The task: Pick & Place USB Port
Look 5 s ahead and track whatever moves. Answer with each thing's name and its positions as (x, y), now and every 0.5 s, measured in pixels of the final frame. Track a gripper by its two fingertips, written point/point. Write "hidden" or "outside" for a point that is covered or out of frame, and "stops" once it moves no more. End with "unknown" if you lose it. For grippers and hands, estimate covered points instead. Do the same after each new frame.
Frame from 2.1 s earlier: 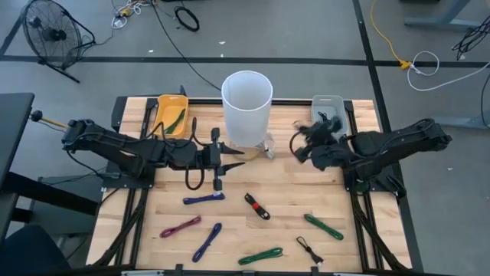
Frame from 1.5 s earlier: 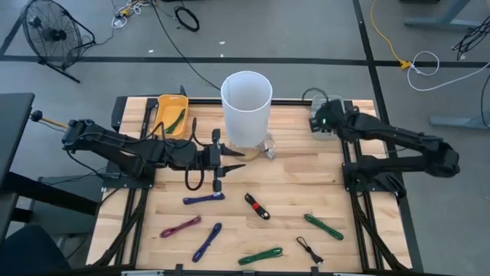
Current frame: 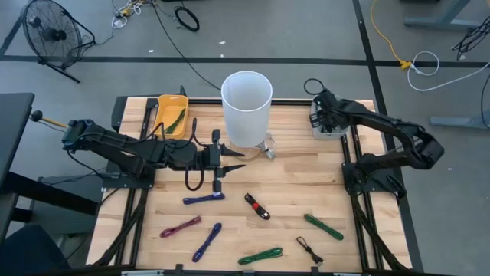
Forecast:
green cable bundle: (324, 227) (324, 227) (324, 227) (324, 227) (324, 227) (324, 227) (324, 227) (325, 228) (308, 206) (267, 171) (252, 163)
robot's right gripper: (324, 115)/(333, 113) (302, 133)/(307, 129) (299, 175)/(300, 170) (305, 207)/(308, 201) (315, 231)/(320, 225) (320, 230)/(326, 225) (318, 228)/(324, 222) (320, 225)/(322, 222) (295, 212)/(295, 212) (265, 169)/(265, 169) (247, 160)/(247, 159)

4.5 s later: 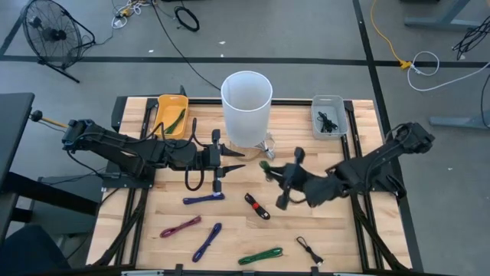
green cable bundle: (267, 171) (252, 163) (242, 159) (216, 142) (186, 123) (171, 107) (172, 103) (174, 110) (173, 115) (171, 119) (170, 121)
robot's left gripper: (244, 155)/(245, 164) (245, 155)/(245, 163) (245, 158)/(245, 163) (238, 154)/(238, 155) (184, 118)/(185, 119) (166, 108)/(167, 108) (167, 105)/(168, 105) (171, 107)/(172, 108) (169, 112)/(170, 113) (166, 113)/(172, 115) (173, 108)/(179, 112)
robot's right gripper: (265, 169)/(265, 169) (247, 160)/(247, 159) (238, 159)/(238, 159) (238, 162)/(239, 156) (238, 164)/(239, 157) (239, 165)/(240, 158) (239, 166)/(240, 159) (240, 167)/(241, 160) stops

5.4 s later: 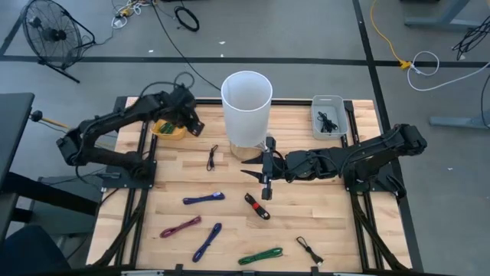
thin black USB cable: (211, 158) (211, 158) (211, 158) (210, 159) (211, 170) (229, 174) (231, 170) (236, 171) (240, 170) (249, 164) (289, 141)
robot's left gripper: (194, 125)/(198, 128) (200, 143)/(205, 146) (207, 153)/(213, 155) (209, 158)/(213, 160) (213, 172)/(213, 172) (230, 175)/(230, 175) (231, 168)/(231, 168) (239, 170)/(239, 170) (242, 169)/(242, 171) (242, 165)/(241, 172) (242, 163)/(241, 172)
robot's right gripper: (241, 170)/(242, 163) (241, 170)/(242, 163) (241, 170)/(242, 163) (242, 171)/(243, 164) (242, 171)/(243, 164) (242, 171)/(243, 164) (241, 170)/(241, 163) (240, 170)/(241, 163) (241, 167)/(241, 166) (243, 164)/(243, 164) (290, 132)/(290, 132)

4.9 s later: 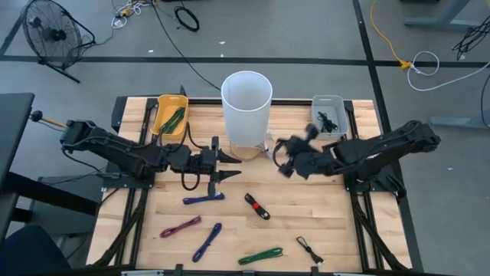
thin black USB cable: (285, 144) (304, 128) (320, 116) stops
robot's right gripper: (280, 141)/(280, 141) (314, 107)/(314, 107) (329, 105)/(329, 105) (328, 110)/(328, 110) (325, 111)/(331, 109) (323, 111)/(331, 109) (292, 131)/(295, 128) (288, 176)/(290, 172) (285, 216)/(286, 210) (300, 238)/(302, 233) (306, 247)/(309, 242)

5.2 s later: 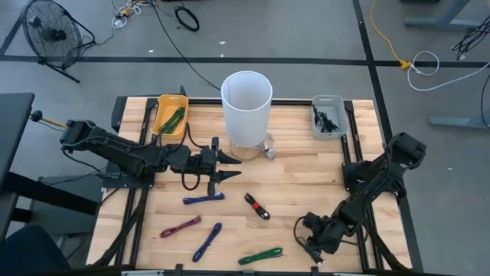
thin black USB cable: (309, 250) (311, 251) (305, 240) (309, 187) (317, 143) (324, 124) (323, 120) hidden hidden hidden (324, 120)
robot's right gripper: (306, 247)/(310, 242) (305, 247)/(306, 246) (299, 237)/(299, 237) (301, 185)/(301, 185) (316, 137)/(316, 137) (333, 112)/(333, 112) (333, 111)/(333, 111) (331, 116)/(332, 115) (328, 117)/(335, 114) (316, 116)/(322, 113) (297, 158)/(301, 155)

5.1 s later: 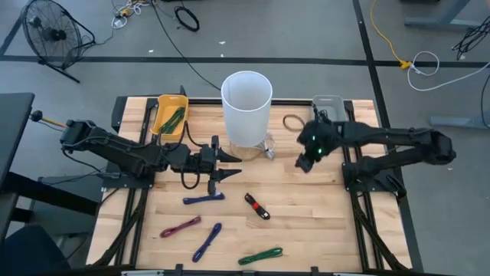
black cable with red strap: (257, 206) (257, 206) (257, 206) (257, 206) (256, 207) (259, 205) (262, 200) (289, 167) hidden hidden hidden
robot's right gripper: (296, 165)/(299, 162) (278, 205)/(280, 200) (266, 213)/(268, 208) (260, 208)/(262, 204) (258, 210)/(260, 206) (262, 207)/(263, 206) (262, 207)/(262, 207) (286, 175)/(286, 175) (318, 133)/(318, 133) (332, 116)/(332, 116) (338, 115)/(338, 115)

